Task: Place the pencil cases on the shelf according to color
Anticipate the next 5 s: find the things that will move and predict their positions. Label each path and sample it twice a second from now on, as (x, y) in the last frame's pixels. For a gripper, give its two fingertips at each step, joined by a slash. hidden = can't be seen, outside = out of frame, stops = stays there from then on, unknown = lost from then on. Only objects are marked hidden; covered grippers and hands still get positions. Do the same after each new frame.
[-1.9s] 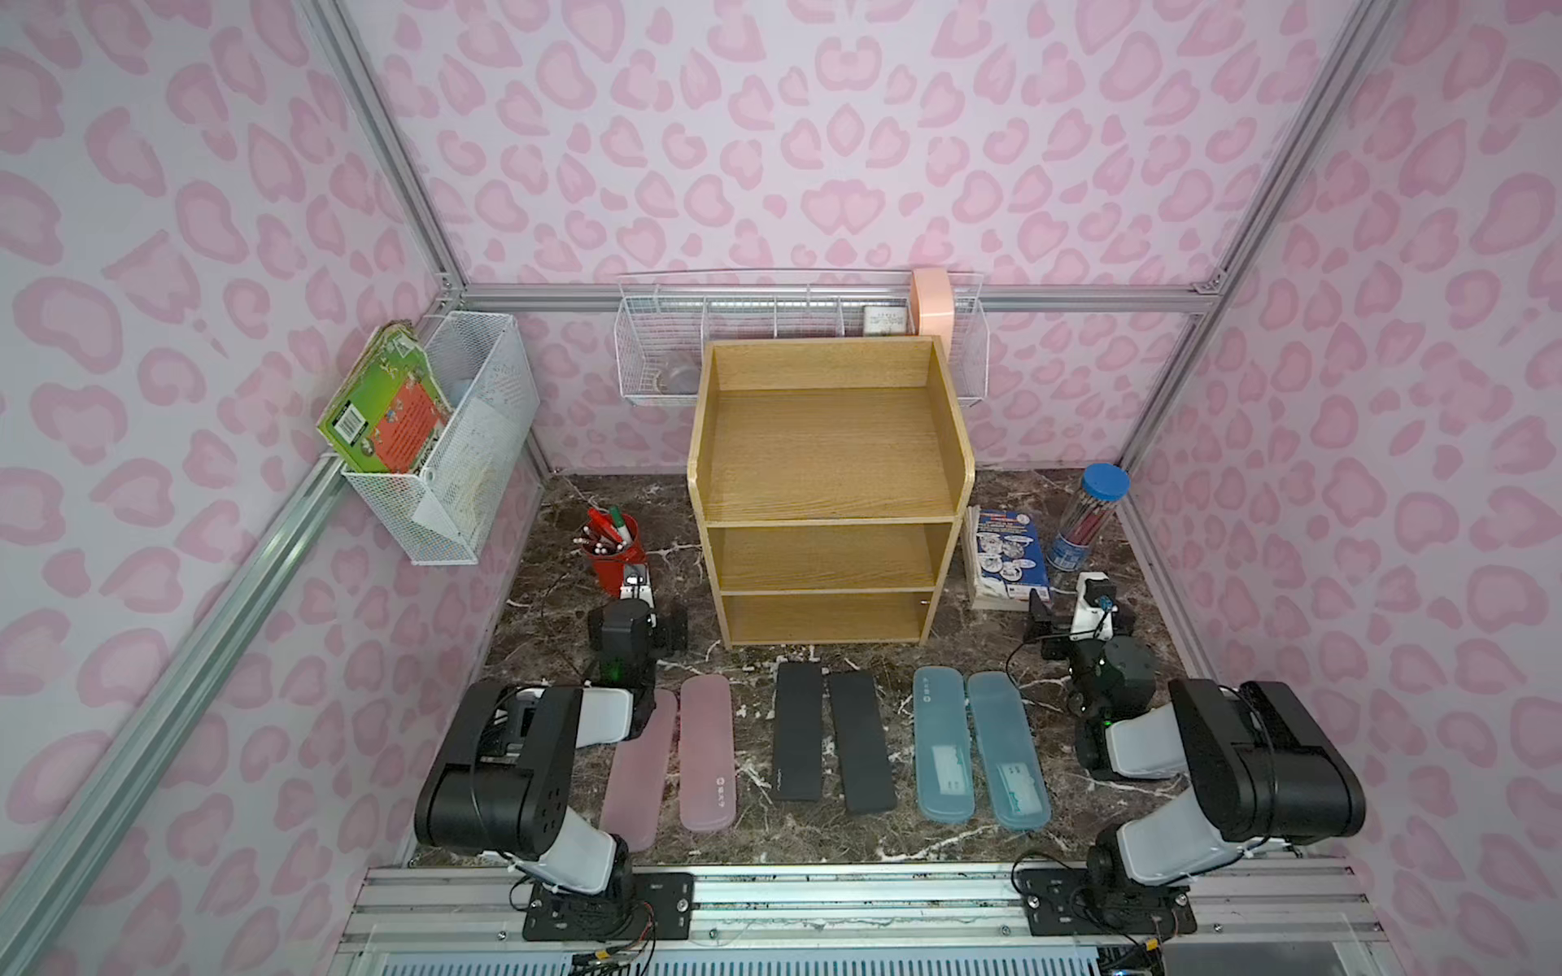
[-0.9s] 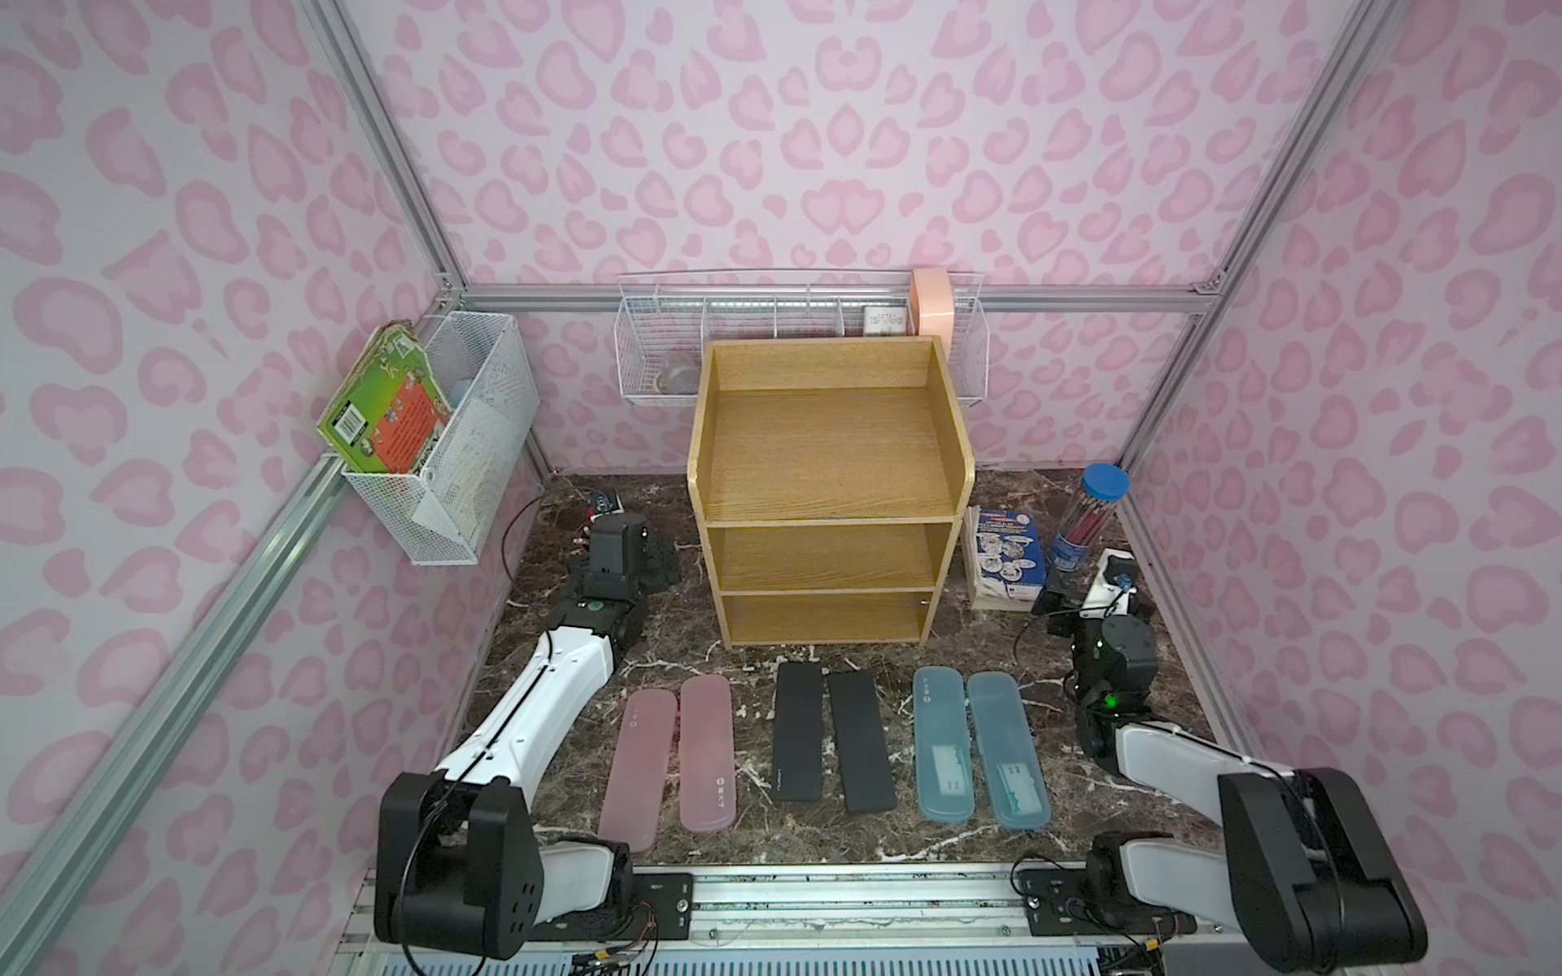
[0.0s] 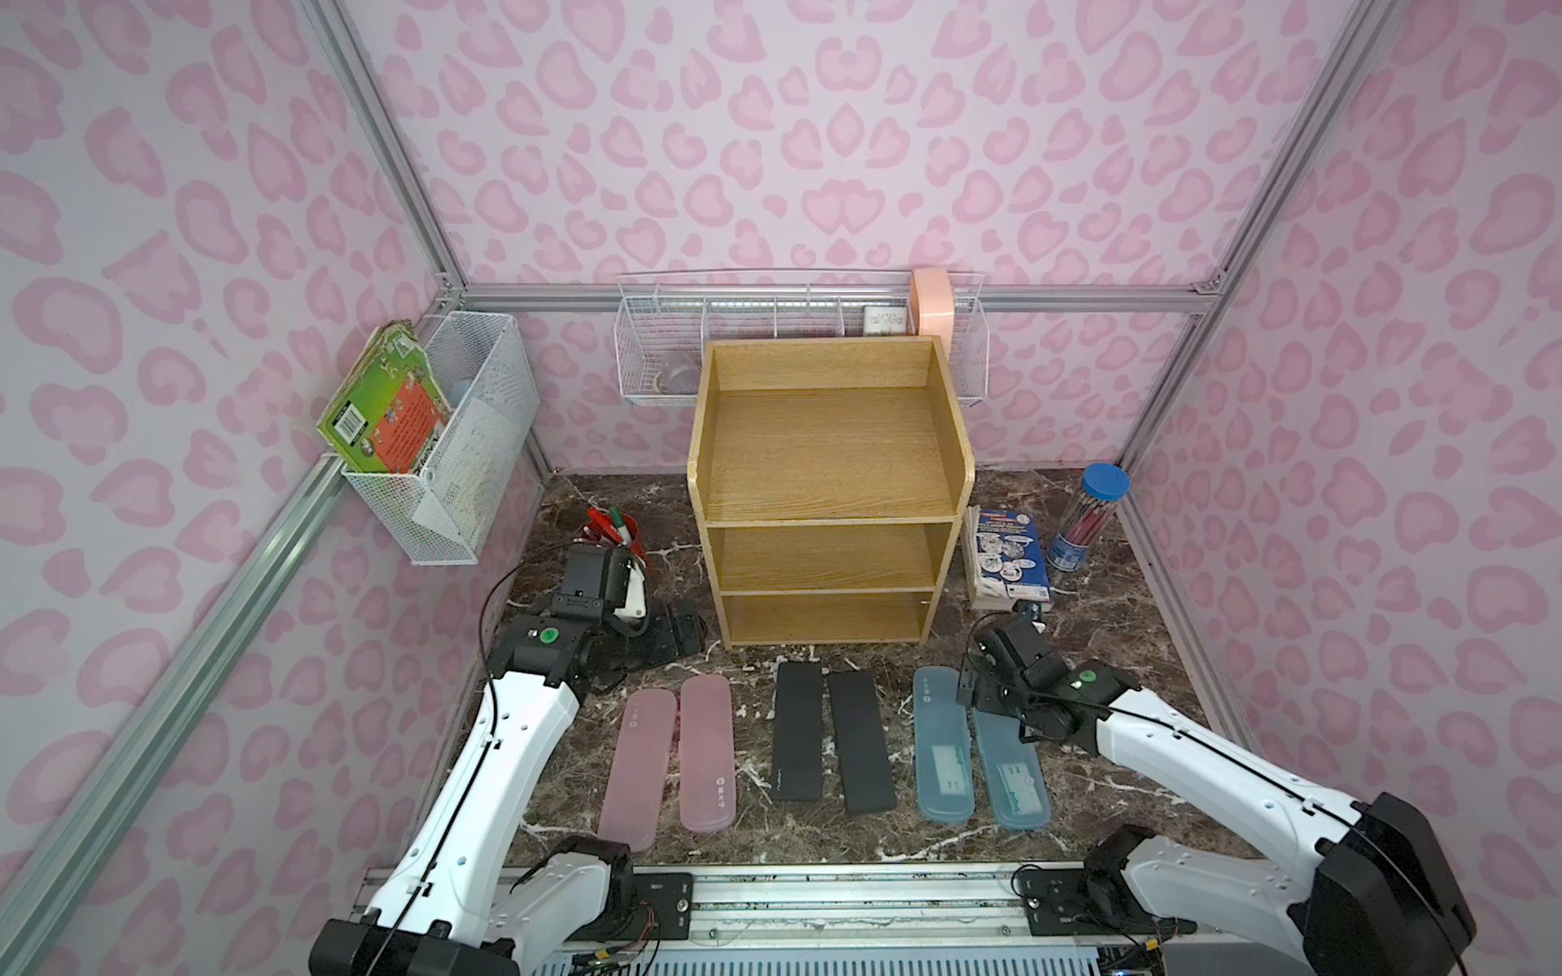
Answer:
translucent blue pencil case: (1008, 749) (1008, 749) (1008, 749) (1010, 749) (1010, 749) (1010, 749) (1001, 747) (986, 744) (979, 734) (947, 749) (859, 710)
left gripper: (696, 612)/(703, 647) (709, 621)/(714, 657) (719, 620)/(724, 659) (722, 618)/(727, 657) (727, 617)/(732, 656) (730, 617)/(735, 656) (730, 617)/(735, 656) (725, 620)/(730, 659) (720, 620)/(725, 659) (718, 622)/(722, 661) (715, 594)/(720, 633)
right gripper: (962, 700)/(996, 664) (964, 739)/(987, 690) (966, 736)/(1009, 704) (977, 722)/(1026, 703) (974, 745)/(1027, 724) (974, 771)/(1032, 754) (967, 773)/(1027, 764) (957, 778)/(1015, 771) (949, 773)/(1010, 769) (918, 786)/(981, 776) (845, 764)/(904, 750)

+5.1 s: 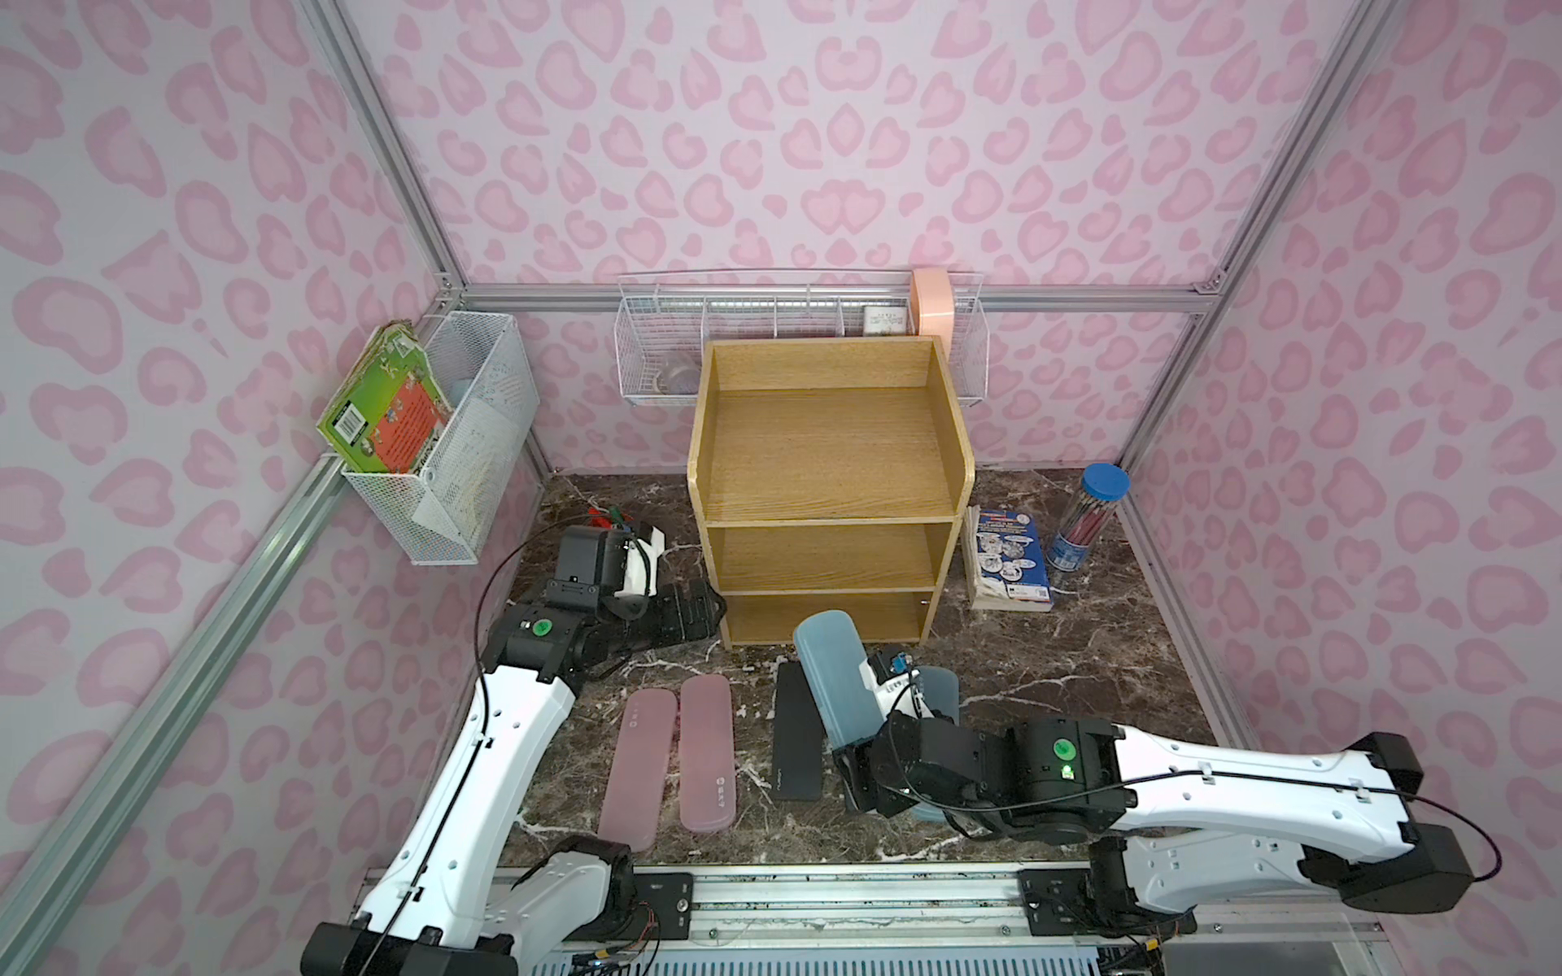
translucent blue pencil case: (847, 705) (852, 600) (879, 478) (885, 431) (879, 446) (874, 461) stops
left gripper: (715, 590)/(720, 630) (722, 544)/(725, 581) (735, 527)/(732, 566) (737, 537)/(732, 578) (737, 539)/(732, 580) (737, 542)/(732, 581) (737, 547)/(732, 586) (735, 547)/(730, 586) (731, 576)/(727, 617) (725, 608)/(725, 647) (725, 608)/(725, 647)
right gripper: (835, 761)/(893, 747) (835, 666)/(896, 654) (852, 527)/(910, 522) (856, 467)/(915, 465) (850, 458)/(913, 456) (844, 449)/(910, 447) (858, 498)/(917, 491) (847, 481)/(910, 476) (876, 654)/(935, 648) (902, 755)/(962, 753) (883, 759)/(954, 759)

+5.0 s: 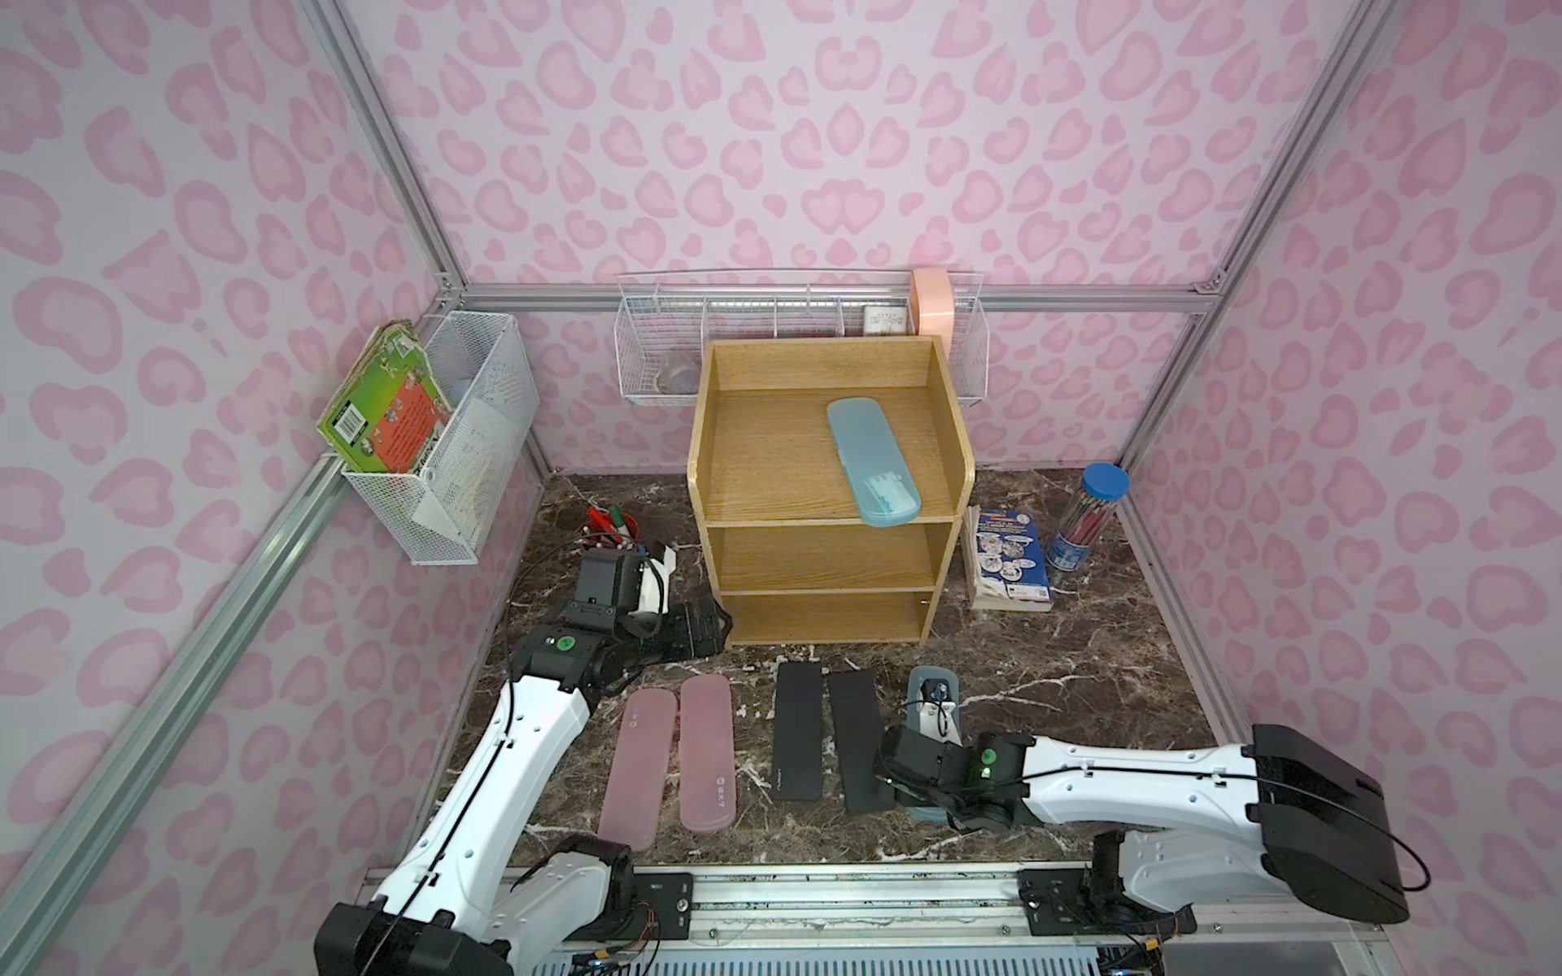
translucent blue pencil case: (932, 744) (932, 744) (932, 744) (934, 744) (934, 744) (931, 744) (898, 739) (834, 612) (800, 528) (777, 487) (761, 459)
left gripper: (725, 608)/(725, 647) (727, 608)/(727, 647) (730, 608)/(730, 647) (732, 608)/(732, 647) (732, 608)/(732, 647) (732, 608)/(732, 647) (730, 604)/(730, 643) (716, 578)/(718, 617) stops
right gripper: (883, 759)/(954, 759) (879, 756)/(952, 756) (891, 761)/(957, 761) (912, 772)/(967, 763) (913, 774)/(968, 764) (899, 768)/(959, 766) (874, 782)/(934, 775) (817, 673)/(875, 661) (781, 575)/(840, 565) (755, 507)/(813, 500) (743, 473)/(800, 467)

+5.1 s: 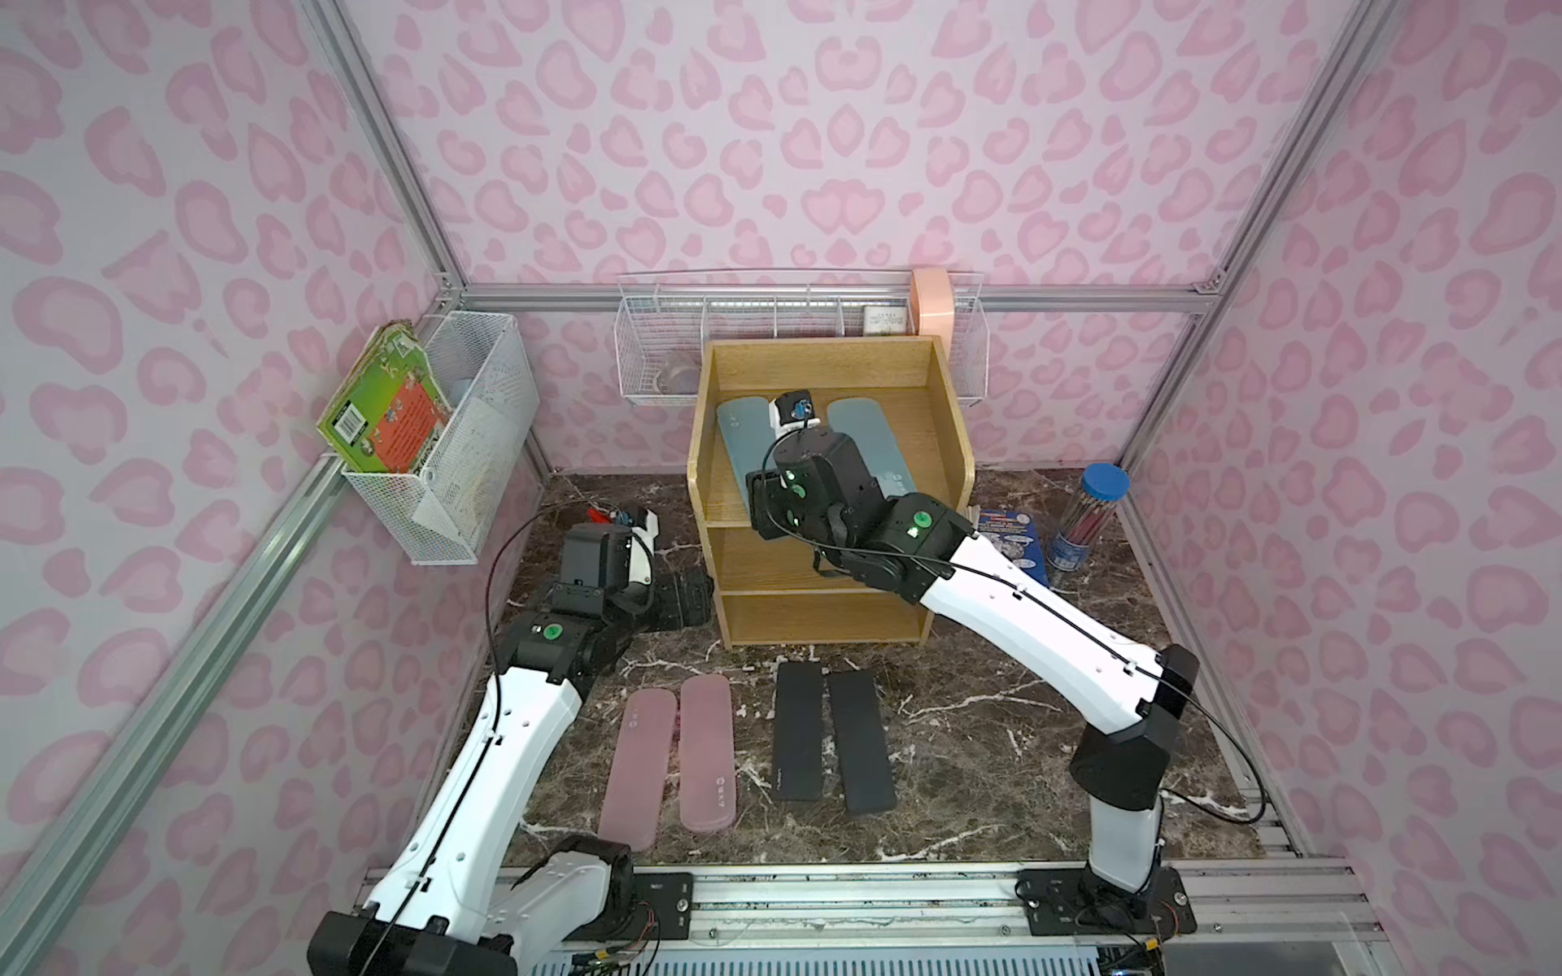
black pencil case: (859, 739) (859, 739) (859, 739) (859, 739) (859, 740) (863, 727) (890, 641) (881, 578) (866, 569) (866, 569) (866, 556)
left gripper: (708, 573)/(713, 617) (727, 595)/(727, 637) (722, 631)/(724, 672) stops
right gripper: (747, 481)/(803, 473) (769, 539)/(827, 529) (835, 759)/(892, 748) (825, 767)/(888, 760) (827, 766)/(888, 761) (835, 771)/(895, 764) (865, 693)/(921, 688) (856, 618)/(909, 613) (850, 607)/(900, 601) (857, 629)/(905, 622) (862, 636)/(903, 630)

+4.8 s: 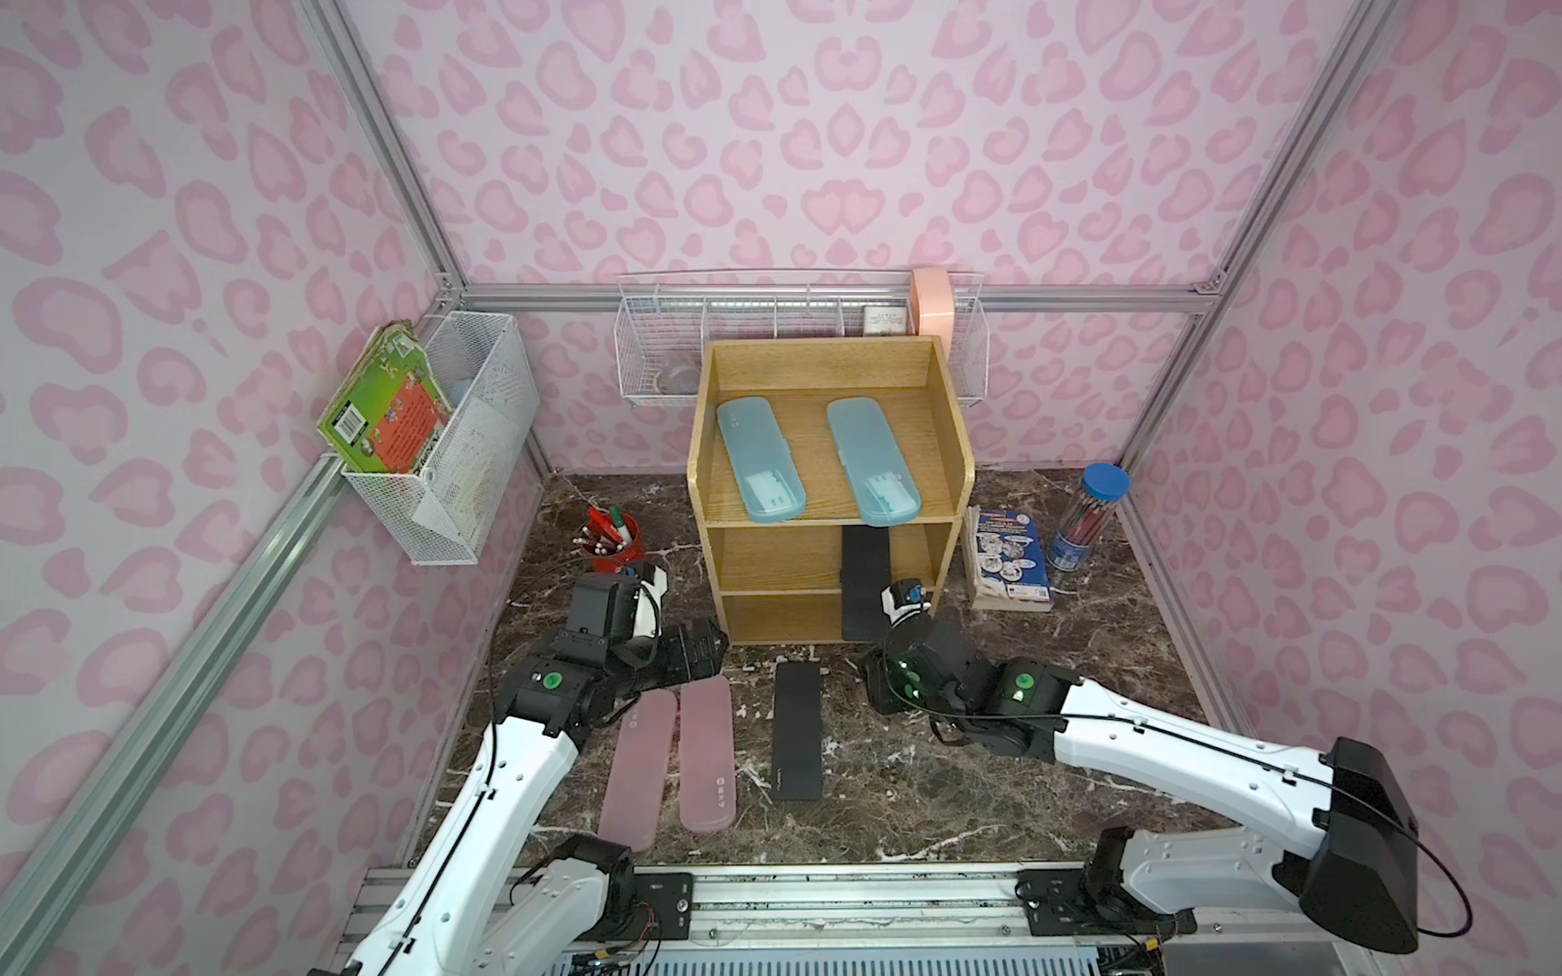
black pencil case: (866, 569) (866, 537) stops
black pencil case: (798, 730) (798, 730) (798, 730) (798, 730) (798, 730) (835, 720) (846, 717) (847, 717) (847, 720) (830, 700) (792, 629)
left gripper: (720, 627)/(722, 669) (718, 627)/(720, 669) (722, 627)/(725, 669) (710, 643)/(715, 687) (698, 651)/(705, 692) stops
right gripper: (862, 659)/(905, 651) (862, 603)/(898, 598) (862, 656)/(905, 649) (817, 721)/(861, 710) (773, 746)/(828, 742) (822, 753)/(871, 733) (856, 766)/(897, 740) (854, 773)/(898, 744) (847, 766)/(896, 742) (828, 762)/(878, 742) (780, 679)/(831, 668)

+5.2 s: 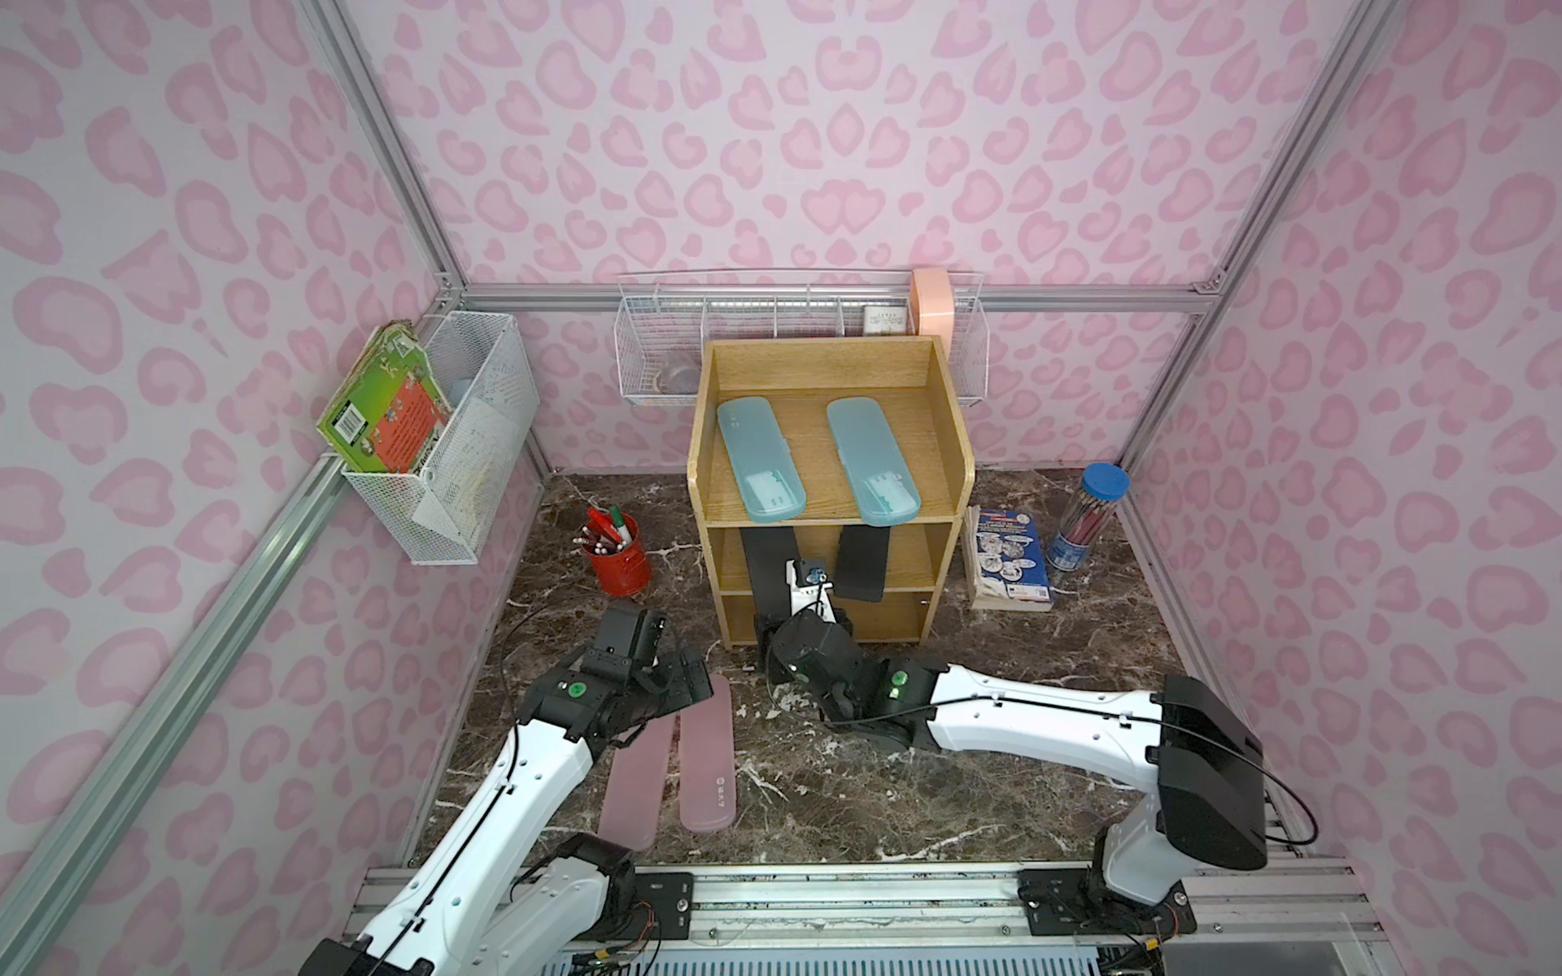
black pencil case: (776, 598) (765, 569) (765, 563) (762, 549) (757, 537) stops
pink pencil case: (705, 752) (705, 752) (705, 752) (705, 752) (705, 752) (751, 749) (828, 744) (859, 744) stops
left gripper: (703, 656)/(713, 698) (707, 662)/(717, 703) (717, 674)/(726, 715) (731, 693)/(737, 733) (739, 710)/(744, 749) (762, 732)/(790, 760) (797, 742)/(863, 748) (781, 749)/(844, 738) (699, 770)/(753, 747) (669, 773)/(722, 756) (683, 759)/(735, 744)
right gripper: (759, 642)/(810, 634) (747, 617)/(798, 609) (761, 636)/(804, 625) (774, 652)/(812, 639) (774, 659)/(818, 644) (837, 700)/(891, 689) (909, 718)/(968, 710) (898, 718)/(957, 711) (842, 712)/(898, 708) (822, 719)/(884, 714) (847, 734)/(903, 730)

